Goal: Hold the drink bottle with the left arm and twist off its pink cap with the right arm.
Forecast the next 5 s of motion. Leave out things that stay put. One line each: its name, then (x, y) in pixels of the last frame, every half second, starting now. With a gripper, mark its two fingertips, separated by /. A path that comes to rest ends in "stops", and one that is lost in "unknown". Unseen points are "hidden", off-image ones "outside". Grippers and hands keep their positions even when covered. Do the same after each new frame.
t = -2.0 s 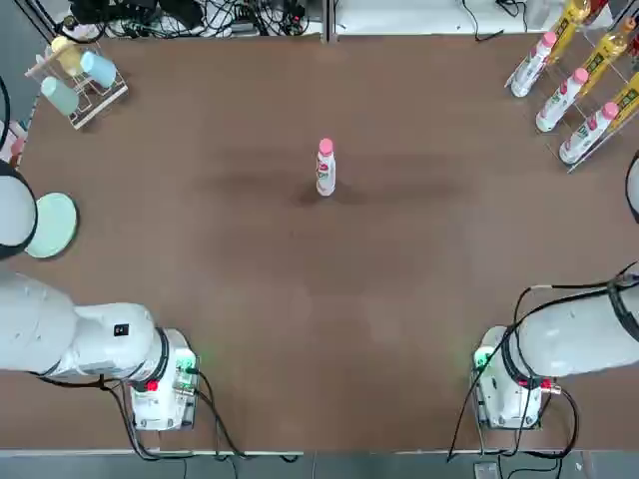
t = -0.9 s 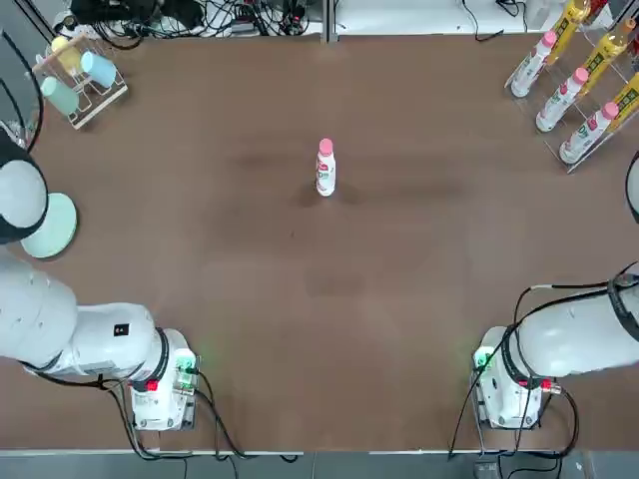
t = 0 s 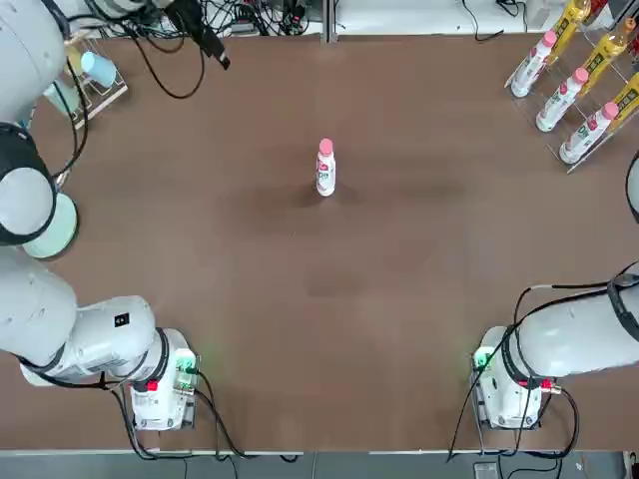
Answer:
left gripper: (226, 69)/(229, 63) (262, 104)/(265, 98) (282, 118)/(285, 111) (290, 133)/(294, 126) (292, 141)/(296, 134) (291, 148)/(296, 140) (291, 158)/(298, 150) (285, 151)/(293, 143) (287, 150)/(295, 142) (284, 151)/(293, 142) (290, 163)/(299, 154)
right gripper: outside outside outside outside outside outside outside (488, 16)/(525, 11) (452, 33)/(487, 25) (423, 42)/(456, 31) (410, 55)/(441, 43)

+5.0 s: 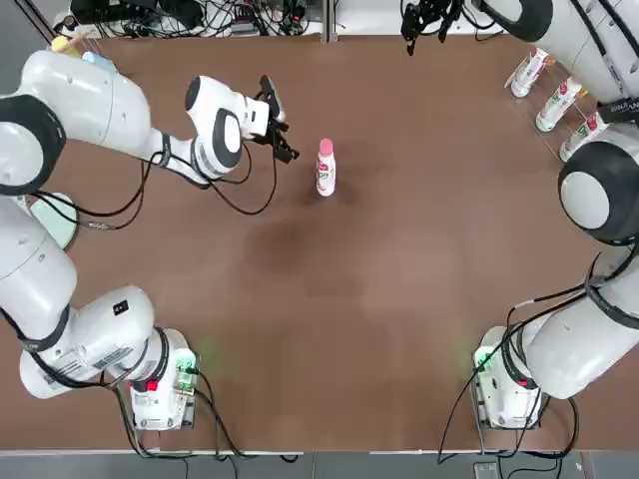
left gripper: (290, 163)/(299, 154) (298, 175)/(307, 166) (307, 188)/(316, 178) (311, 197)/(320, 187) (313, 201)/(322, 191) (316, 206)/(326, 195) (320, 201)/(330, 190) stops
right gripper: (410, 55)/(441, 43) (409, 56)/(440, 44) (409, 57)/(439, 45) (390, 65)/(420, 50) (368, 79)/(396, 63) (357, 89)/(385, 73) (336, 104)/(363, 87) (326, 113)/(352, 97) (329, 120)/(350, 104) (326, 135)/(348, 119) (325, 142)/(346, 127)

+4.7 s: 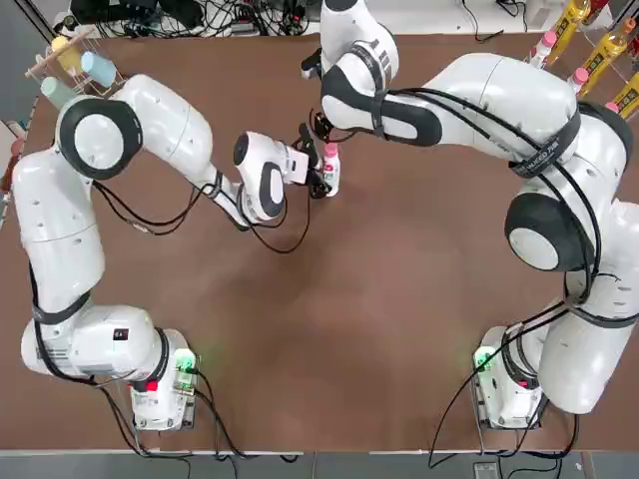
right gripper: (326, 141)/(346, 126) (325, 142)/(346, 127) (324, 143)/(345, 129) (323, 145)/(344, 131) (323, 145)/(344, 131) (325, 145)/(345, 131) (326, 145)/(346, 131) (326, 146)/(346, 132) (326, 150)/(345, 136) (326, 152)/(343, 139) (327, 152)/(340, 141)

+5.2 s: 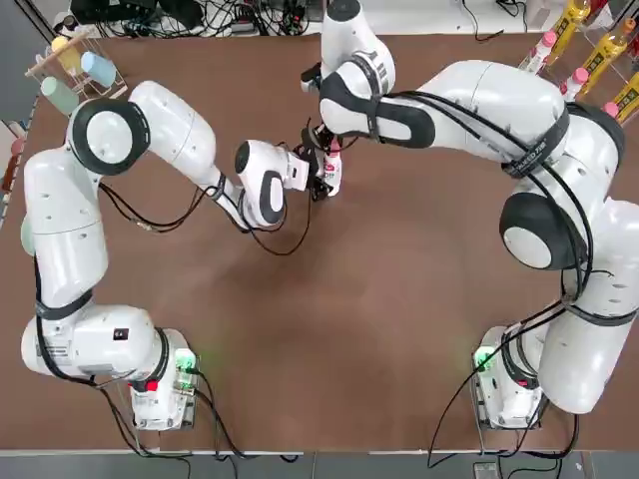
pink bottle cap: (334, 145) (334, 145) (334, 146) (334, 146) (333, 146) (333, 146) (332, 144) (332, 141) (343, 136) (369, 128) (385, 133)
right gripper: (329, 151)/(339, 141) (329, 151)/(339, 141) (329, 152)/(338, 141) (330, 153)/(337, 140) (330, 154)/(335, 140) (332, 154)/(334, 140) (333, 152)/(332, 138) (333, 149)/(332, 135) (343, 144)/(343, 130) (368, 134)/(370, 122) (385, 137)/(387, 126)

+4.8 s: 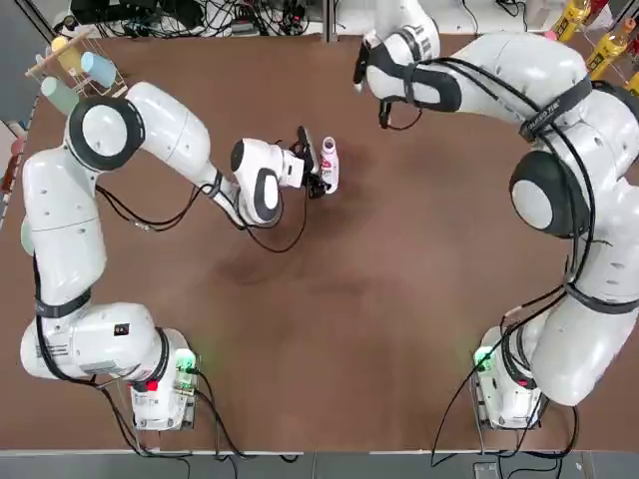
pink bottle cap: (384, 123) (387, 149) (387, 155) stops
left gripper: (321, 197)/(332, 185) (316, 199)/(325, 189) (311, 195)/(320, 184) (300, 180)/(309, 170) (300, 161)/(308, 153) (301, 135)/(306, 128) (293, 102)/(287, 96) (283, 78)/(259, 78) (252, 51)/(225, 54) (234, 35)/(205, 39) (214, 28)/(187, 31)
right gripper: (383, 129)/(385, 117) (387, 150)/(389, 140) (388, 150)/(392, 134) (400, 126)/(405, 108) (433, 88)/(447, 68) (475, 47)/(502, 31) (509, 20)/(548, 13) (521, 13)/(561, 6) (522, 11)/(563, 4) (521, 11)/(562, 4) outside

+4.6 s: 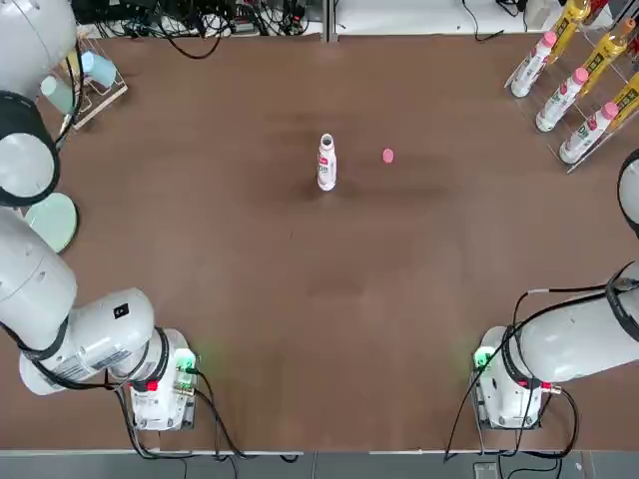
left gripper: (232, 32)/(203, 36) (210, 27)/(183, 30) (187, 22)/(163, 25) (170, 18)/(148, 20) outside outside outside outside outside outside outside

